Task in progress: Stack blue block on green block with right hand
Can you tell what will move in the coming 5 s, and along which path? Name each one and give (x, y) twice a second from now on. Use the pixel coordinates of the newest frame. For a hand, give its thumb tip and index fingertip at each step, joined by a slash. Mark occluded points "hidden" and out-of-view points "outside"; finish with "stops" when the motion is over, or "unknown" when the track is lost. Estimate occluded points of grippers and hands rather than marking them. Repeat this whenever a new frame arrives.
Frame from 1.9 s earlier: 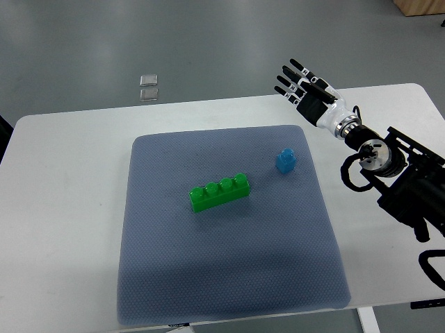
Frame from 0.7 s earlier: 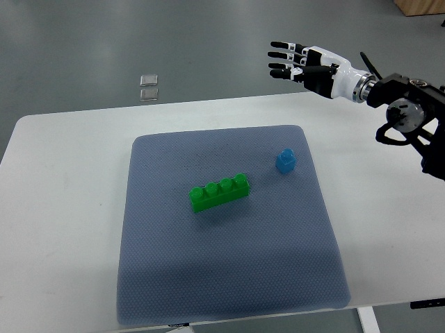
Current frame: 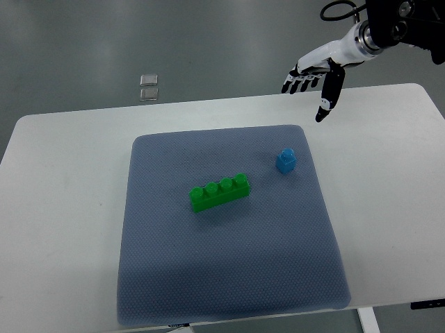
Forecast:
blue block: (286, 161) (286, 161) (286, 161) (286, 161) (286, 161) (285, 161) (285, 162) (286, 163) (288, 150) (286, 126) (243, 130)
right robot hand: (318, 121)/(283, 92) (328, 137)/(290, 109) (301, 163)/(267, 136) (294, 170)/(262, 142) (292, 174)/(262, 147) (293, 175)/(267, 152) (291, 172)/(272, 158) (288, 169)/(275, 162) (288, 156)/(277, 150) (285, 132)/(274, 127) (242, 136)/(230, 132)

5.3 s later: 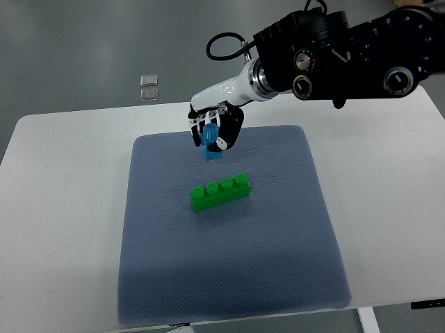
blue block: (211, 143) (206, 170) (218, 167) (225, 171) (226, 173) (228, 174) (229, 175) (229, 174) (229, 176) stops
right robot hand: (209, 148)/(197, 145) (205, 176)/(193, 172) (217, 174)/(206, 169) (223, 177)/(213, 173) (224, 179)/(214, 174) (226, 180)/(216, 175) (227, 181)/(218, 176) (227, 181)/(218, 176) (228, 183)/(218, 178) (228, 187)/(218, 182) (233, 191)/(214, 177)

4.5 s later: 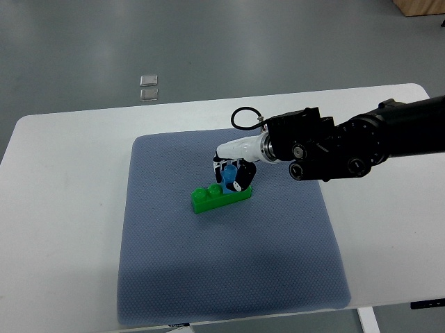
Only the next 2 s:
right robot hand: (228, 187)/(218, 182) (233, 191)/(214, 177) (236, 147)/(216, 137) (237, 91)/(220, 87) (238, 46)/(222, 47)

